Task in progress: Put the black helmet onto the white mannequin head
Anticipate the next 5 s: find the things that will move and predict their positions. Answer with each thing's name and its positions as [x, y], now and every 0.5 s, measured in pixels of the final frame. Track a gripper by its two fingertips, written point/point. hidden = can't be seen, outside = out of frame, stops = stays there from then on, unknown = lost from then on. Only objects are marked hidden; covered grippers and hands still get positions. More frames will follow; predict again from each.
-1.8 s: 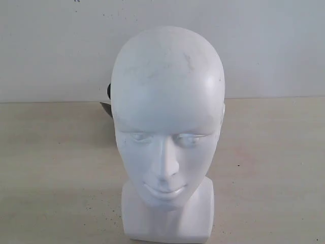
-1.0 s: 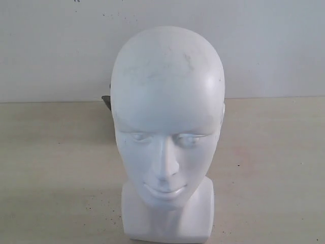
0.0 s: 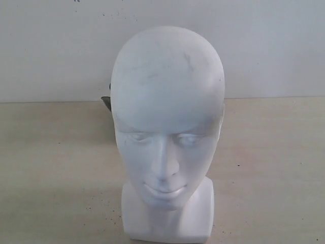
black helmet with visor: [161, 105] [161, 105] [161, 105] [161, 105] [161, 105] [164, 105] [228, 110] [275, 132] [303, 165] [311, 183] [302, 186]
black robot gripper: outside [275, 34]/[265, 8] [235, 70]/[231, 56] [212, 86]/[205, 71] [207, 94]/[201, 83] [211, 100]/[206, 94] [272, 101]/[269, 95] [316, 111]/[315, 102] [322, 132]/[324, 121] [303, 147]/[307, 134] [284, 151]/[289, 137]

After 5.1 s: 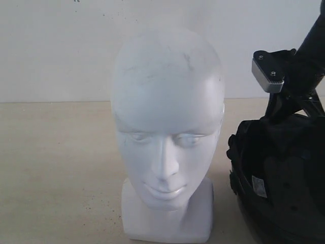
black helmet with visor: [301, 186] [293, 188] [290, 188] [290, 189] [289, 189] [291, 188] [293, 188] [294, 188] [294, 187] stops
black robot gripper: [280, 151]/[285, 137] [268, 152]/[273, 139] [271, 150]/[274, 137] [274, 134]/[269, 119] outside outside outside outside outside outside outside

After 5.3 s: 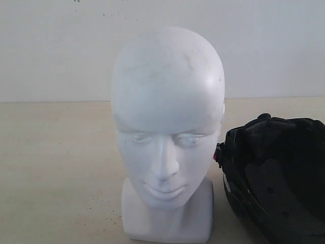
black helmet with visor: [294, 185] [292, 185] [292, 185] [292, 185] [293, 185] [301, 185] [311, 185] [320, 186] [323, 186] stops
black robot gripper: outside outside [273, 219]/[315, 198] [241, 215]/[294, 200] [223, 224]/[280, 205] [222, 227]/[280, 207] [225, 228]/[284, 208] [228, 224]/[286, 207] [224, 212]/[284, 200] [223, 202]/[284, 194] [222, 202]/[282, 193]

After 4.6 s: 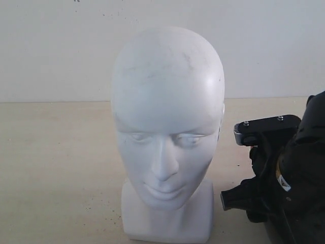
black helmet with visor: [323, 184] [324, 184] [324, 185] [324, 181] [324, 157] [324, 116] [324, 76] [324, 38] hidden hidden hidden
black robot gripper: [223, 201]/[284, 193] [221, 202]/[282, 193] [224, 199]/[285, 190] [230, 190]/[292, 181] [246, 165]/[312, 152] outside outside outside outside outside outside

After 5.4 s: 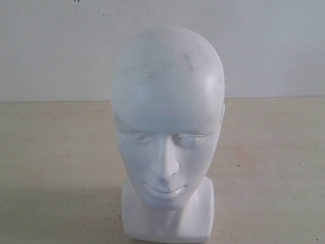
black helmet with visor: hidden hidden hidden hidden [139, 0] [89, 0] [74, 2] [86, 11] [95, 27] [103, 39] [111, 48]
black robot gripper: outside outside outside outside outside outside outside [187, 20]/[165, 0] [189, 41]/[169, 6] [202, 55]/[178, 14] [218, 67]/[189, 27]

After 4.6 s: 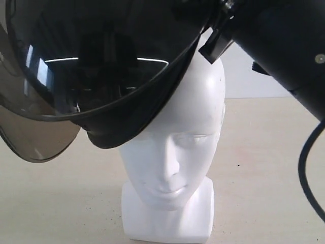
black helmet with visor: [104, 41] [112, 50] [121, 53] [128, 51] [133, 48] [136, 45] [139, 41] stops
black robot gripper: [205, 57]/[180, 15] [221, 69]/[191, 30] [233, 75]/[196, 38] [239, 78]/[196, 40] [242, 79]/[196, 41] [246, 80]/[197, 38] [249, 83]/[198, 35] [251, 85]/[199, 34] [251, 87]/[199, 34] stops

